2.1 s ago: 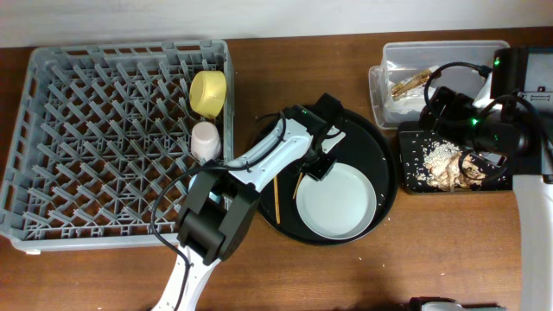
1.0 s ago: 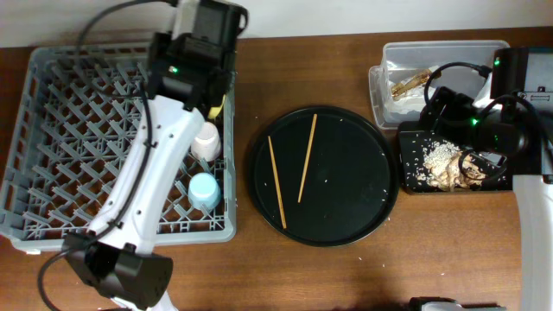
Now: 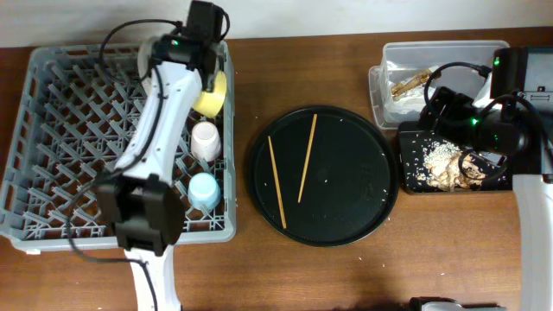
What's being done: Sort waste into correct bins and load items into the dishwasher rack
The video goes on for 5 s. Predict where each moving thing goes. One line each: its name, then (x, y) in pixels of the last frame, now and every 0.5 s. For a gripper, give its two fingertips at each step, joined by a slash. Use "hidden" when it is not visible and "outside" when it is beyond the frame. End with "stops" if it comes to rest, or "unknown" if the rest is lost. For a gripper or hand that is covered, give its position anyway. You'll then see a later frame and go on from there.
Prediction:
wooden chopstick: (307, 158) (307, 158) (307, 158) (307, 158) (296, 148) (219, 116) (174, 151) (167, 181) stops
wooden chopstick: (276, 182) (276, 182) (276, 182) (276, 182) (276, 180) (276, 180) (276, 180) (276, 180) (276, 180) (276, 180) (247, 173)
robot's left gripper: (156, 68)/(193, 77) (286, 142)/(312, 149) (309, 129)/(333, 139) (306, 149)/(315, 152) (311, 151)/(311, 151) (231, 88)/(231, 88) (171, 146)/(171, 146) (162, 149)/(189, 148) (265, 156)/(287, 158) (278, 167)/(279, 167) (218, 104)/(218, 104)

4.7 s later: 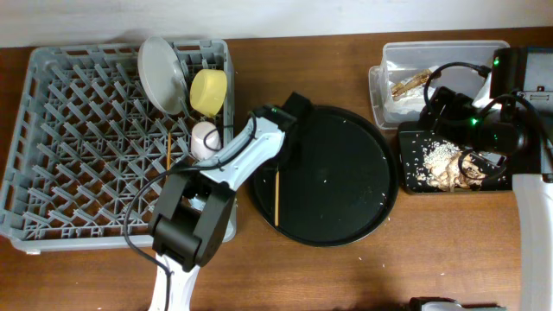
wooden chopstick: (277, 180) (226, 169) (175, 158) (180, 159) stops
robot's left gripper: (279, 167)/(279, 167) (171, 106)/(171, 106) (155, 128)/(172, 128) (149, 110)/(197, 108) (150, 109)/(198, 107) (150, 109)/(198, 107) (150, 109)/(198, 107) (143, 96)/(193, 95) (135, 189)/(184, 187) (139, 199)/(186, 197) (139, 199)/(186, 197)
robot's right gripper: (423, 113)/(469, 136) (423, 113)/(469, 136) (423, 113)/(469, 136) (423, 113)/(469, 136) (419, 107)/(470, 126) (399, 174)/(436, 181) (394, 183)/(430, 189) stops

